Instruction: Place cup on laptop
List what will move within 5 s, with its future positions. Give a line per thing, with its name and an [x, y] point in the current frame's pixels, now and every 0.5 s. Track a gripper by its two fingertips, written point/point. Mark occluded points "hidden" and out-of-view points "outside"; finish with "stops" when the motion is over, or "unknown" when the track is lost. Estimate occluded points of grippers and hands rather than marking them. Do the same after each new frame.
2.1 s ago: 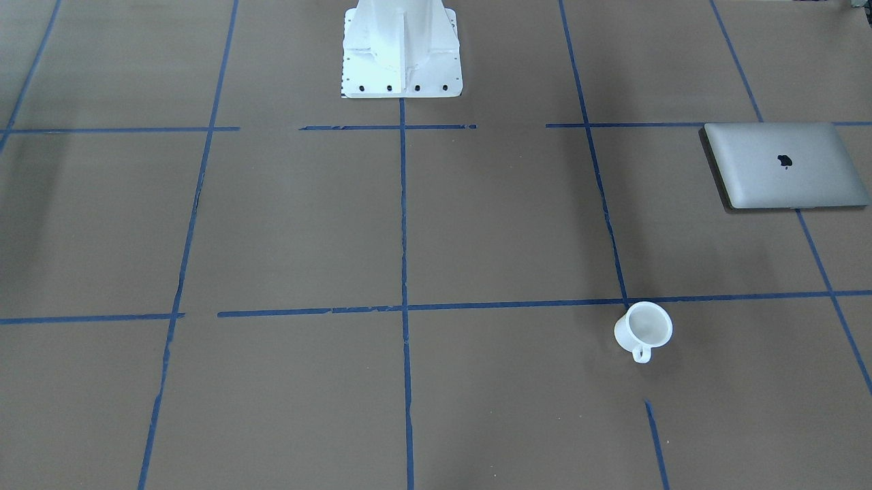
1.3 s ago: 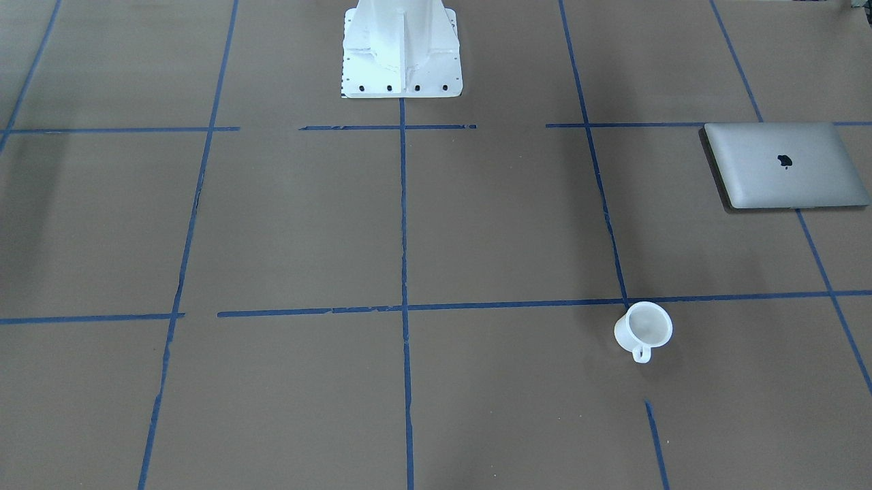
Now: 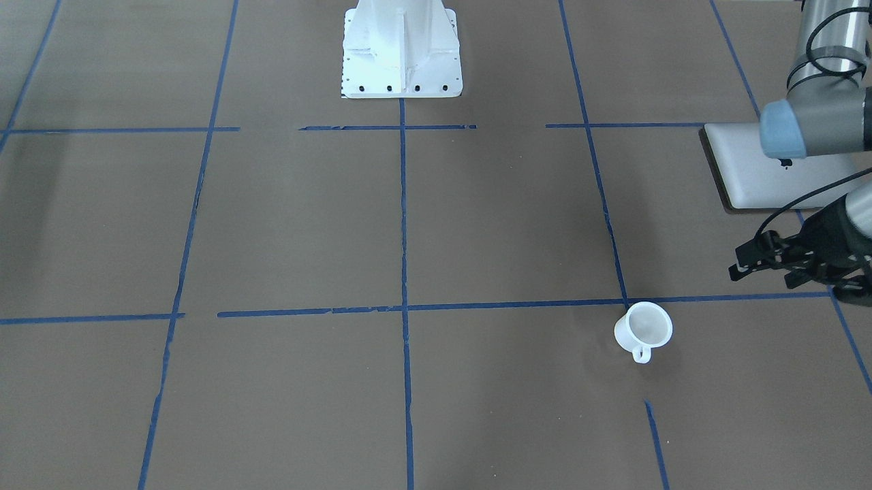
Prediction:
white cup: [643, 331] [643, 331] [643, 331] [643, 331] [663, 323] [690, 304] [730, 250] [771, 196] [804, 151] stops
black robot gripper: [734, 275]/[790, 282] [670, 323]/[724, 327] [627, 355]/[673, 357] [629, 353]/[650, 354] [657, 349]/[673, 350] [689, 332]/[702, 333] [731, 277]/[744, 278] [773, 221]/[785, 223] [808, 176]/[818, 177] stops

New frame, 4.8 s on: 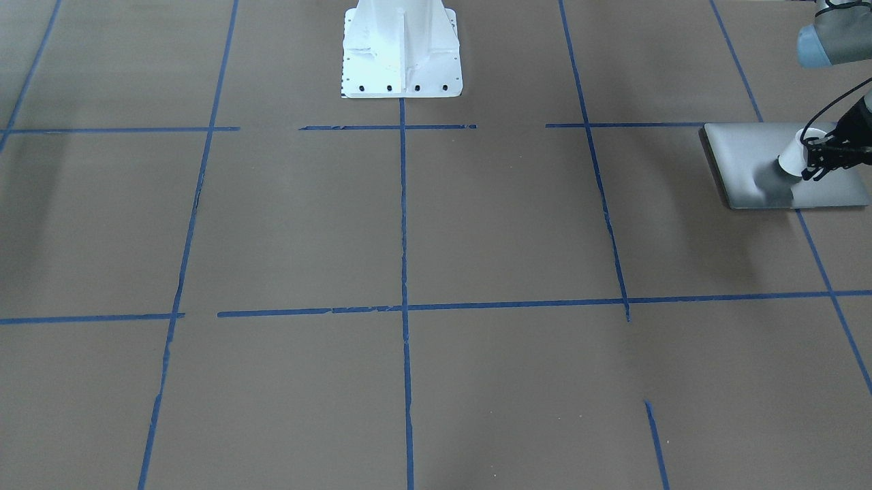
black robot gripper: [804, 177]/[815, 178] [799, 174]/[810, 175] [794, 172]/[812, 174] [788, 172]/[818, 174] [782, 166]/[828, 170] outside outside outside outside outside outside

